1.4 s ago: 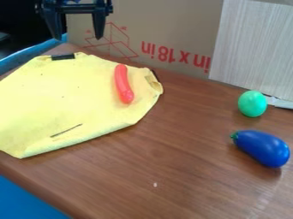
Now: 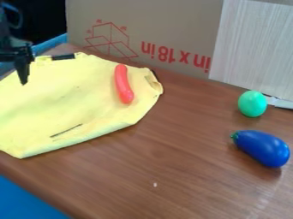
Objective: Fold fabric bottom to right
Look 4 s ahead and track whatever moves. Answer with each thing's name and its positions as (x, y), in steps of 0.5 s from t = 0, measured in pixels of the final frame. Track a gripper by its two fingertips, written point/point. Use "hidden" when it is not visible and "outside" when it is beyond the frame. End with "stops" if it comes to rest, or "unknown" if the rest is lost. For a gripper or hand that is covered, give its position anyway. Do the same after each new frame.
yellow cloth: (69, 102) (69, 102) (69, 102) (69, 102) (72, 102) (83, 100) (100, 97) (108, 93) (114, 91)
robot gripper: (0, 86)/(24, 85) outside outside outside (0, 92)/(3, 91) (36, 84)/(41, 83) (97, 69)/(104, 68) (120, 70)/(127, 68) (130, 74)/(144, 70)

